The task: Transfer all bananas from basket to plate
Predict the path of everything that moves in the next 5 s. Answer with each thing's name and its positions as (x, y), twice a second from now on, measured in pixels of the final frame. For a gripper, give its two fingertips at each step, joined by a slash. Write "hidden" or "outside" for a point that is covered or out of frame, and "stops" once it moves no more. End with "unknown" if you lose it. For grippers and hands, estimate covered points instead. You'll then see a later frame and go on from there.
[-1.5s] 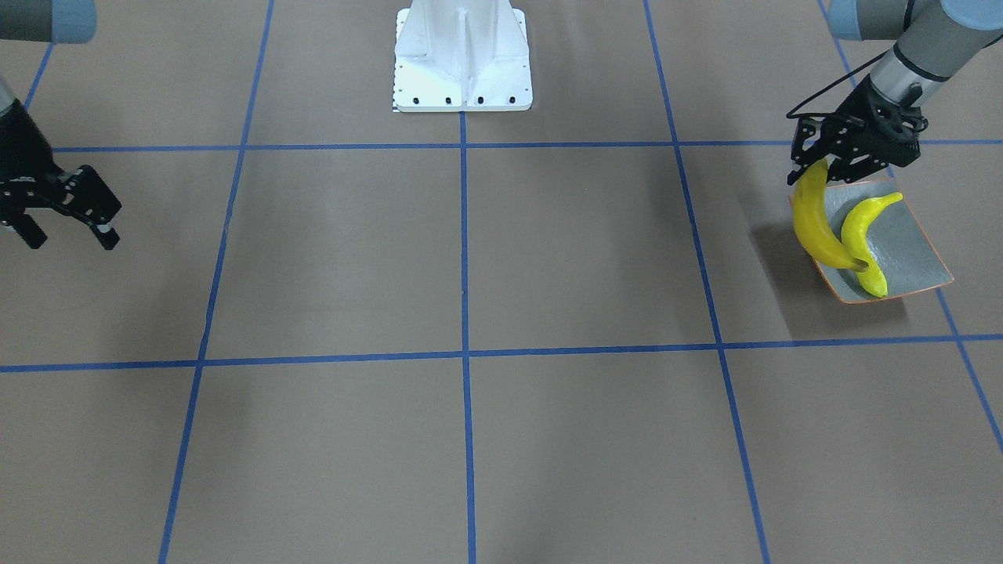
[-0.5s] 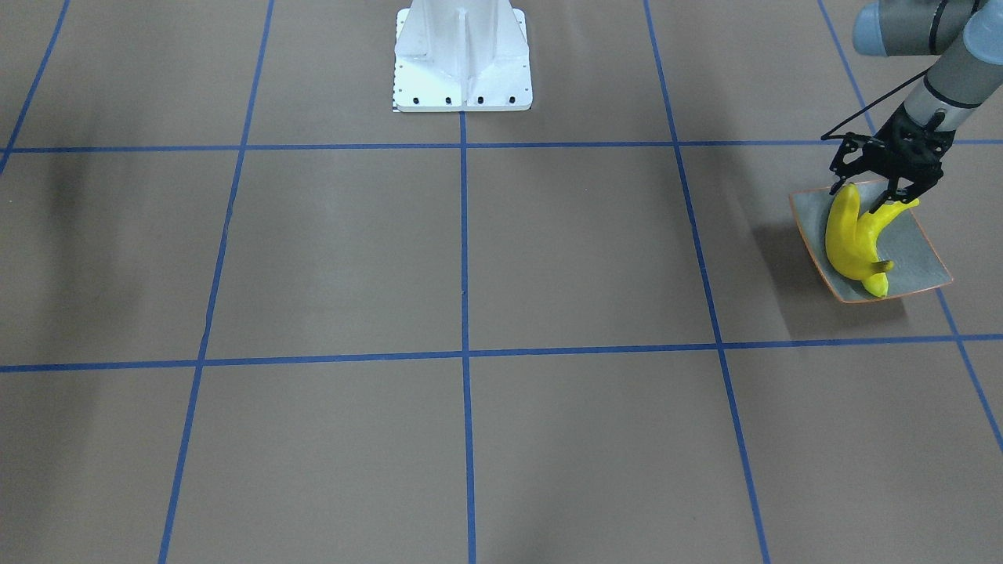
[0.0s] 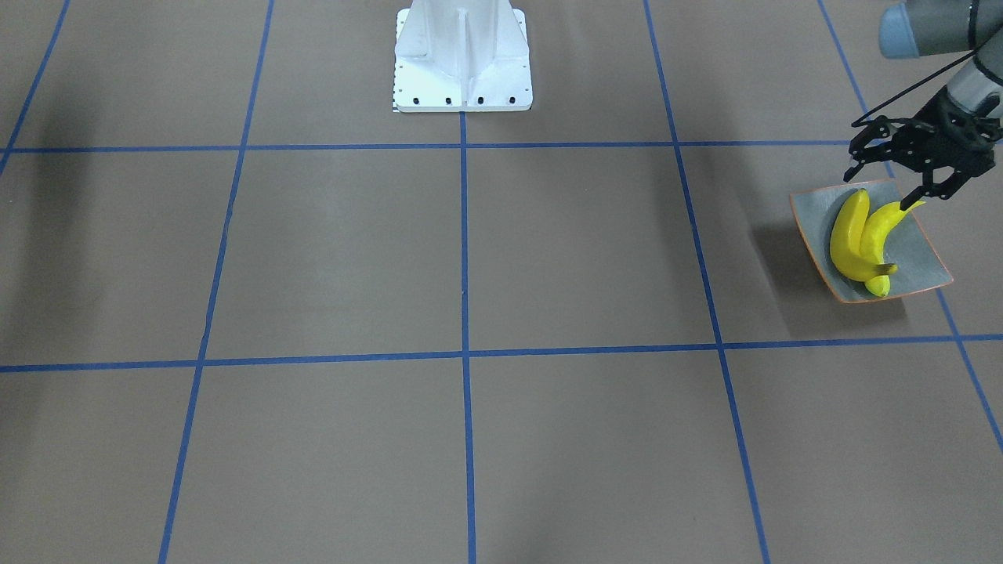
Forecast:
robot's left gripper: (911, 202)/(860, 171) (912, 205)/(861, 169) (911, 204)/(860, 167) (910, 201)/(858, 163) (908, 198)/(856, 160) (907, 196)/(855, 157) (907, 197)/(856, 158) (908, 198)/(856, 159) (900, 200)/(849, 162) (820, 202)/(771, 159) (686, 161)/(640, 107)

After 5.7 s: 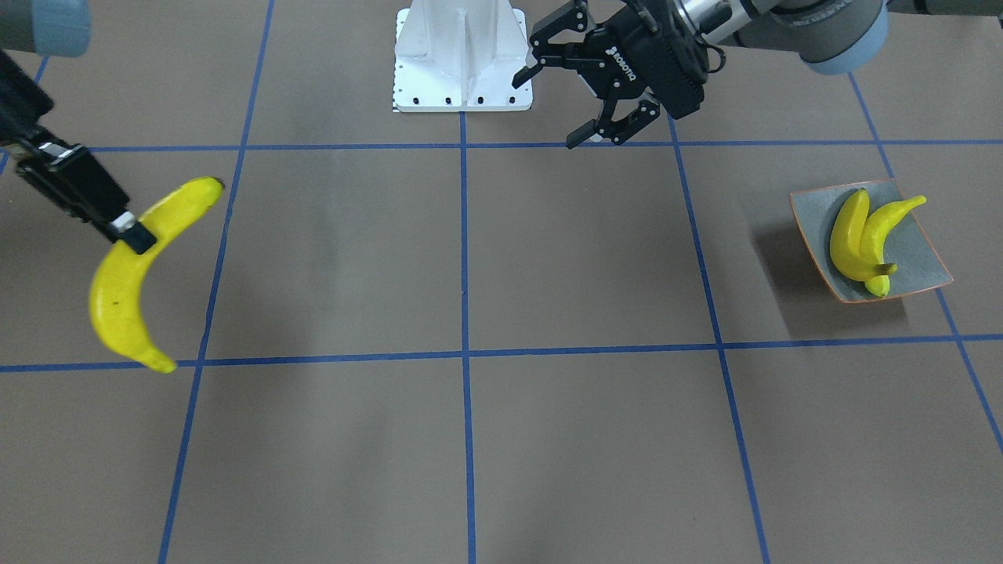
curved yellow banana: (135, 269) (280, 238) (416, 207) (442, 190) (469, 173) (478, 163) (503, 170) (533, 181) (563, 192) (657, 206) (768, 222)
robot's left gripper: (566, 142)/(517, 86) (539, 138)/(490, 83) (534, 136)/(485, 82) (529, 134)/(481, 80) (524, 133)/(481, 83) (518, 132)/(483, 94) (509, 129)/(488, 107) (513, 133)/(494, 112) (569, 151)/(550, 134) (685, 177)/(666, 161) (791, 189)/(772, 175)
robot's right gripper: (149, 251)/(135, 248) (346, 208)/(328, 209) (434, 180)/(413, 183) (471, 156)/(450, 160) (485, 147)/(463, 153) (494, 137)/(472, 143) (494, 133)/(472, 141) (479, 141)/(435, 155) (331, 208)/(273, 207) (145, 258)/(79, 252) outside

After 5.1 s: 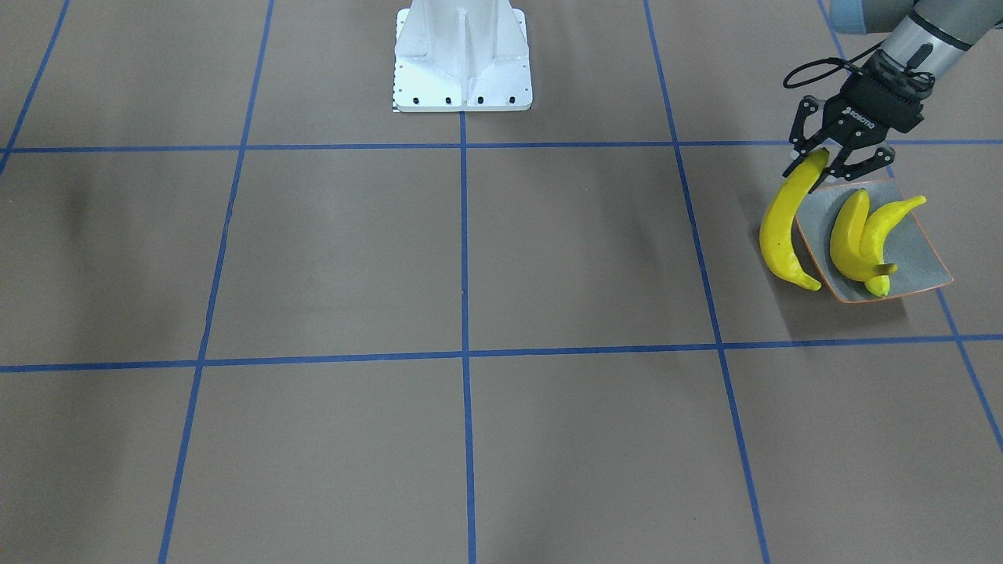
curved yellow banana: (782, 224) (819, 225) (827, 231) (832, 237) stops
robot's left gripper: (803, 190)/(783, 177) (857, 205)/(838, 193) (870, 220)/(845, 203) (875, 226)/(828, 191) (857, 238)/(810, 199) stops

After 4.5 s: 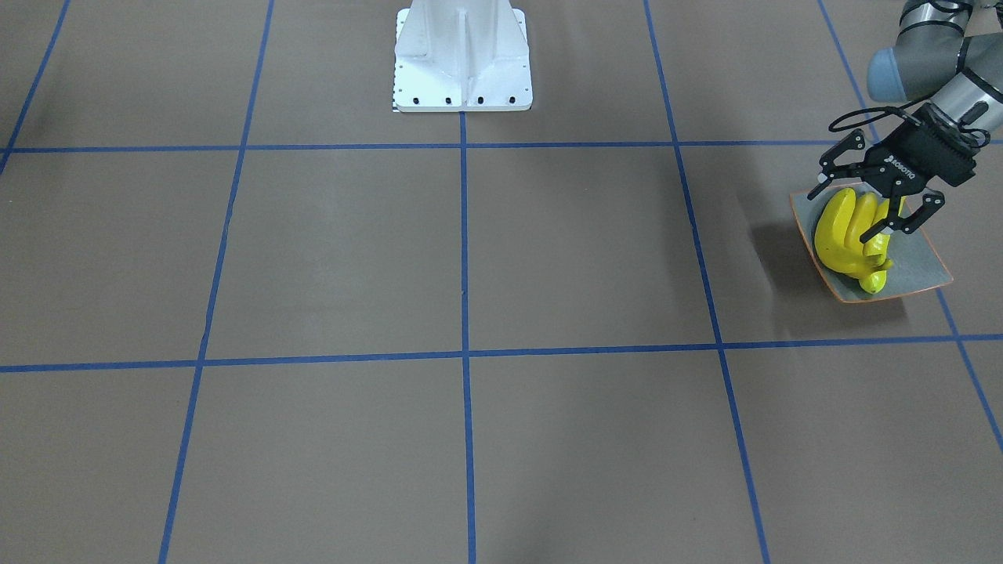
thick yellow banana: hidden hidden hidden hidden hidden hidden (19, 192) (100, 244) (269, 213) (383, 180) (423, 161)
robot's left gripper: (856, 239)/(808, 200) (855, 240)/(808, 200) (855, 240)/(807, 201) (847, 242)/(799, 203) (785, 255)/(738, 215) (674, 239)/(630, 195) (548, 202)/(505, 156) (497, 164)/(455, 110) (474, 133)/(434, 76) (462, 120)/(423, 63) (455, 116)/(422, 66)
robot's right gripper: outside outside outside outside outside outside outside (217, 245)/(200, 237) (351, 204)/(328, 202) (421, 170)/(397, 172) (443, 144)/(418, 148)

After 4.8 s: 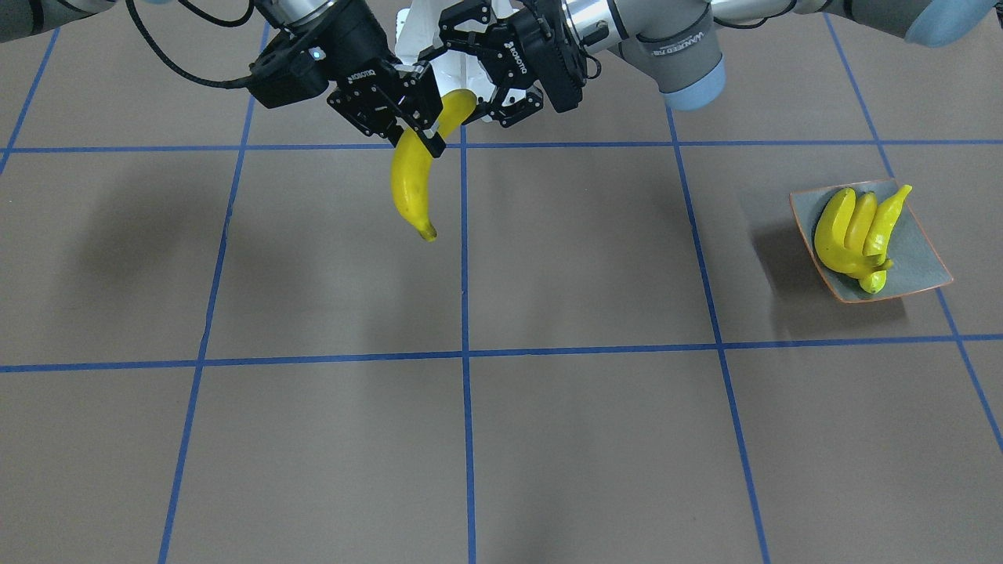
thick yellow banana: (418, 161) (429, 161) (439, 161) (525, 178) (677, 208) (762, 215) (806, 209) (839, 205) (830, 211) stops
robot's left gripper: (460, 118)/(422, 60) (443, 107)/(426, 82) (451, 115)/(435, 93) (529, 147)/(514, 127) (683, 184)/(666, 168) (797, 190)/(778, 176) (857, 177)/(838, 165) (873, 190)/(852, 178) (884, 204)/(835, 175) (900, 213)/(846, 184) (978, 203)/(918, 178)
robot's right gripper: (438, 152)/(414, 156) (443, 142)/(419, 146) (444, 134)/(400, 145) (344, 178)/(289, 184) (208, 232)/(148, 228) (77, 253)/(4, 249) outside outside outside outside outside

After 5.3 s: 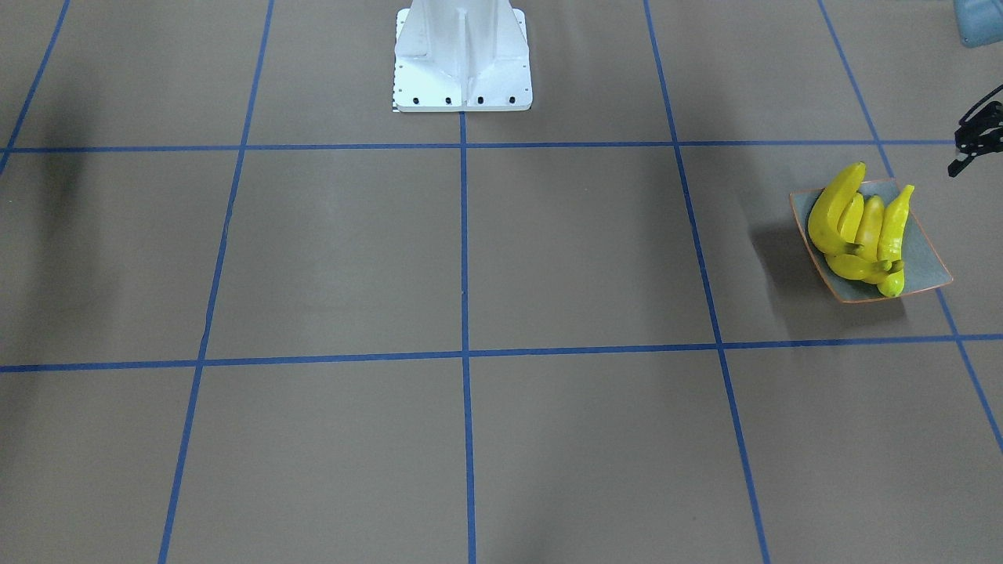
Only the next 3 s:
robot's left gripper: outside/(969, 171) outside/(1000, 165) outside outside stops

